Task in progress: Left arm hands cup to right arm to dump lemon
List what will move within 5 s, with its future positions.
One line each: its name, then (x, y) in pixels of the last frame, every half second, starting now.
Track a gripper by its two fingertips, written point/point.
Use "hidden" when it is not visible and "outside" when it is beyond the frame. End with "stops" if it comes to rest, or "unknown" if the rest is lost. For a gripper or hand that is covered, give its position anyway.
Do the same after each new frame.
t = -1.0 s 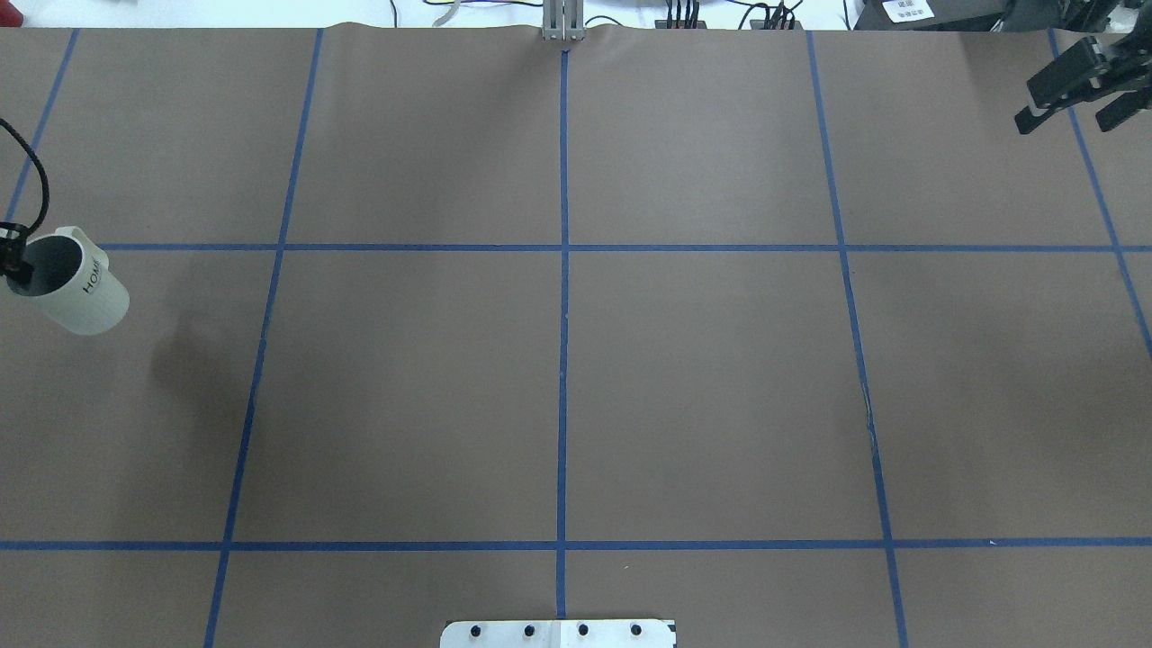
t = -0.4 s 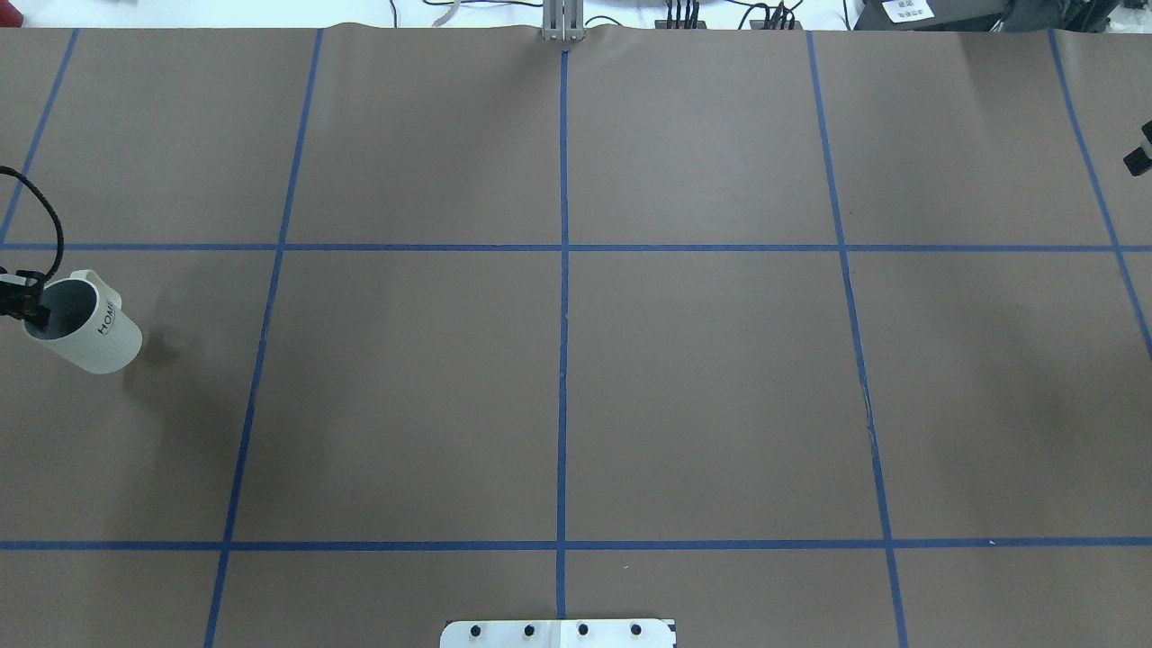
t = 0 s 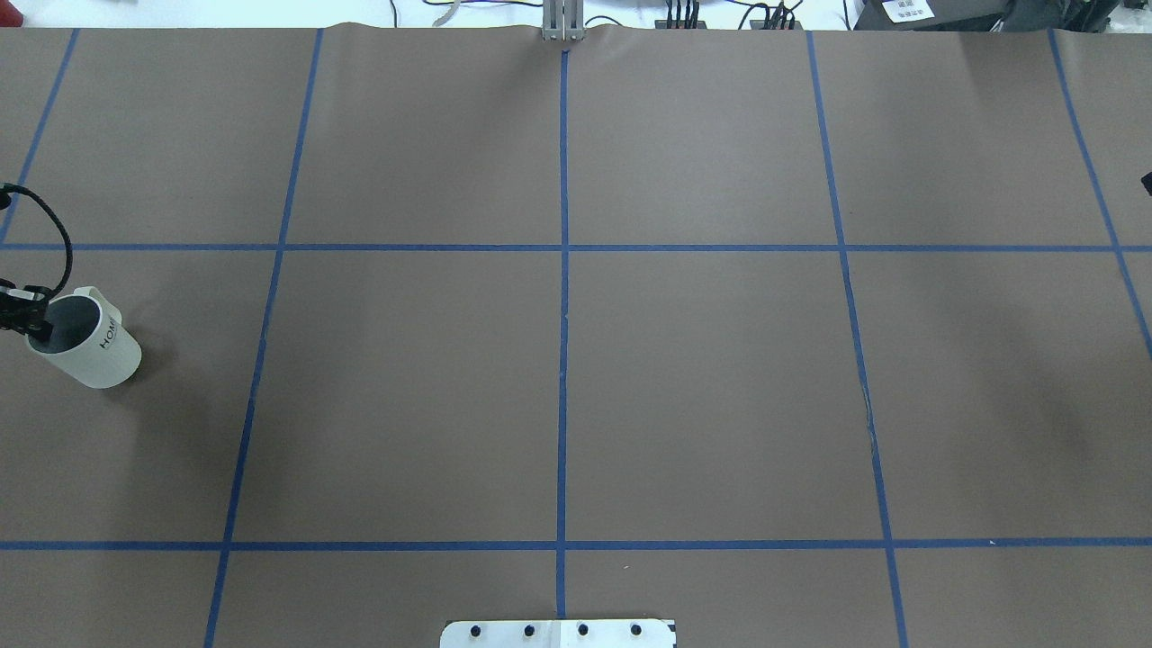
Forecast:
robot's left gripper: (47, 335)/(50, 335) (25, 327)/(67, 328) outside/(21, 271) outside outside outside outside outside outside stops
robot's right gripper: (1144, 192)/outside outside outside outside outside outside outside outside outside stops

